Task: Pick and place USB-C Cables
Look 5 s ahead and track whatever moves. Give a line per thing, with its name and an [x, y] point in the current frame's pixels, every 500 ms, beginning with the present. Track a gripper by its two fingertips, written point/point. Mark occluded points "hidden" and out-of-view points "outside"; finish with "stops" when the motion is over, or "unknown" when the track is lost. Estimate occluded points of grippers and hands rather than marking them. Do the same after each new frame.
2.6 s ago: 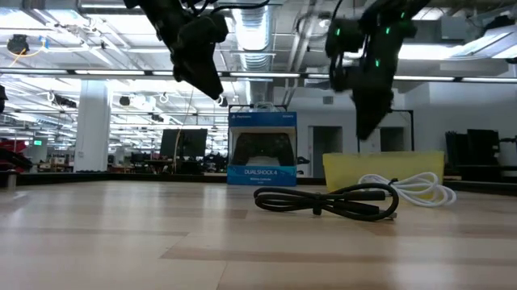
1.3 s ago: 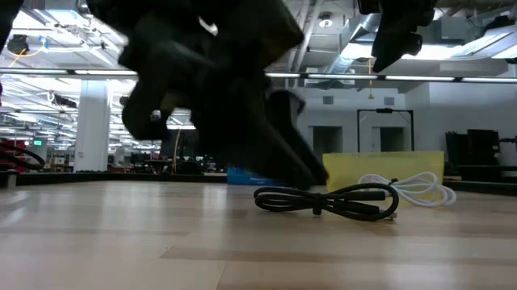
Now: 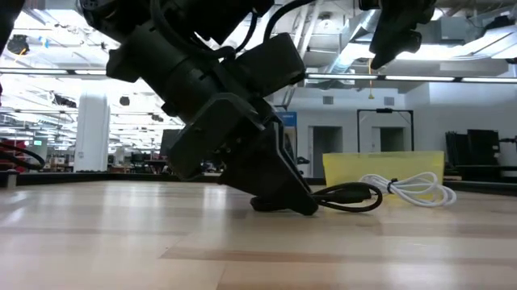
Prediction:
black coiled USB-C cable: [317, 198] [296, 176] [238, 132] [188, 82] [211, 40] [247, 36] [278, 39] [309, 42] [308, 49] [307, 56] [308, 58]
robot's left gripper: [305, 207]/[305, 216] [291, 210]/[291, 211] [230, 133]/[230, 133] [188, 68]/[188, 68] [209, 45]/[209, 45] [256, 47]/[256, 47] [292, 50]/[292, 50] [311, 48]/[311, 48] [312, 53]/[312, 53] [312, 61]/[312, 60] [313, 78]/[313, 68]
robot's right gripper: [373, 52]/[376, 68] [373, 53]/[375, 68] [374, 55]/[376, 70] [341, 74]/[344, 87] [316, 61]/[320, 75] [314, 54]/[317, 69] [313, 44]/[315, 64] [311, 34]/[313, 56] [311, 37]/[313, 54] [313, 51]/[313, 51] [315, 52]/[315, 52]

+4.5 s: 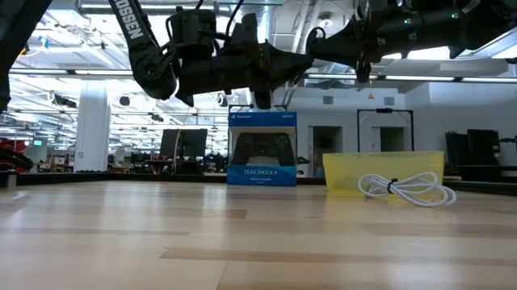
black coiled USB-C cable: [307, 56] [308, 58] [346, 67] [401, 121] [391, 137] [383, 162] [384, 174] [385, 184] stops
robot's left gripper: [312, 61]/[312, 60] [313, 78]/[313, 68] [299, 95]/[298, 77] [287, 74]/[284, 55] [251, 26]/[246, 7] [229, 29]/[224, 12] [228, 37]/[224, 22] [227, 39]/[223, 23] [225, 42]/[221, 27] [258, 49]/[256, 35] [329, 88]/[328, 79]
robot's right gripper: [313, 51]/[313, 51] [315, 52]/[315, 52] [346, 62]/[346, 62] [395, 114]/[395, 114] [387, 133]/[387, 133] [380, 160]/[381, 160] [382, 181]/[382, 181] [377, 185]/[378, 185] [374, 171]/[378, 172] [375, 92]/[380, 102] [386, 45]/[388, 62]

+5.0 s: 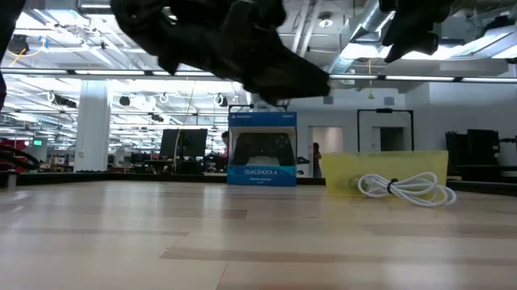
white coiled USB-C cable: [407, 189] [406, 189] [405, 189] [377, 189] [337, 175] [243, 106] [197, 55] [220, 32] [235, 45] [248, 56] [249, 60]
robot's left gripper: [329, 88]/[328, 79] [393, 126]/[398, 131] [396, 188]/[397, 202] [349, 217]/[350, 221] [311, 212]/[311, 213] [205, 128]/[205, 128] [195, 32]/[195, 32] [227, 28]/[227, 28] [246, 59]/[246, 59] [256, 57]/[256, 57] [257, 60]/[257, 60]
robot's right gripper: [386, 45]/[388, 62] [390, 46]/[391, 62] [397, 42]/[396, 59] [396, 43]/[395, 59] [395, 43]/[395, 58] [399, 57]/[397, 69] [346, 28]/[346, 42] [323, 42]/[324, 67] [283, 41]/[289, 65] [250, 36]/[256, 61] [246, 49]/[249, 57]

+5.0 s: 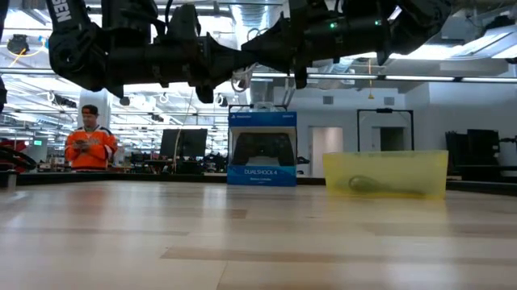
white coiled USB-C cable: [249, 60] [255, 58] [291, 63] [356, 94] [380, 134] [380, 156] [381, 174] [383, 181] stops
robot's left gripper: [257, 60]/[257, 60] [256, 65]/[256, 62] [254, 69]/[255, 49] [252, 76]/[252, 58] [251, 81]/[252, 64] [251, 85]/[252, 68] [250, 86]/[251, 70] [250, 87]/[251, 71] [250, 87]/[251, 72] [230, 27]/[224, 5] [181, 11]/outside
robot's right gripper: [246, 49]/[249, 57] [248, 56]/[248, 57] [279, 50]/[279, 51] [352, 94]/[353, 94] [374, 141]/[374, 141] [375, 162]/[376, 162] [378, 183]/[378, 183] [377, 186]/[378, 184] [370, 166]/[373, 166] [372, 69]/[375, 78] [418, 13]/[417, 31]

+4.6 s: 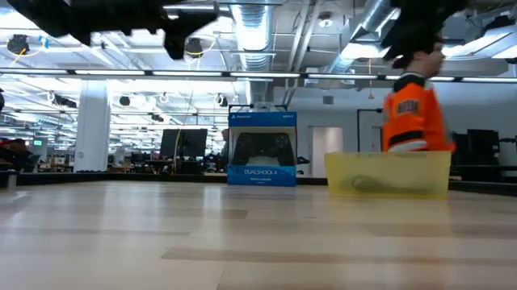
robot's left gripper: [218, 17]/outside [178, 11]/outside [171, 38]/[161, 17] [153, 74]/[142, 54] [152, 88]/[143, 70] [147, 106]/[139, 91] [140, 108]/[132, 93] [141, 73]/[132, 54] [145, 85]/[141, 70] stops
robot's right gripper: [381, 48]/[383, 60] [426, 15]/[423, 33] [418, 39]/[409, 60] [415, 49]/[403, 69] [413, 63]/[400, 82] [413, 63]/[401, 85] stops

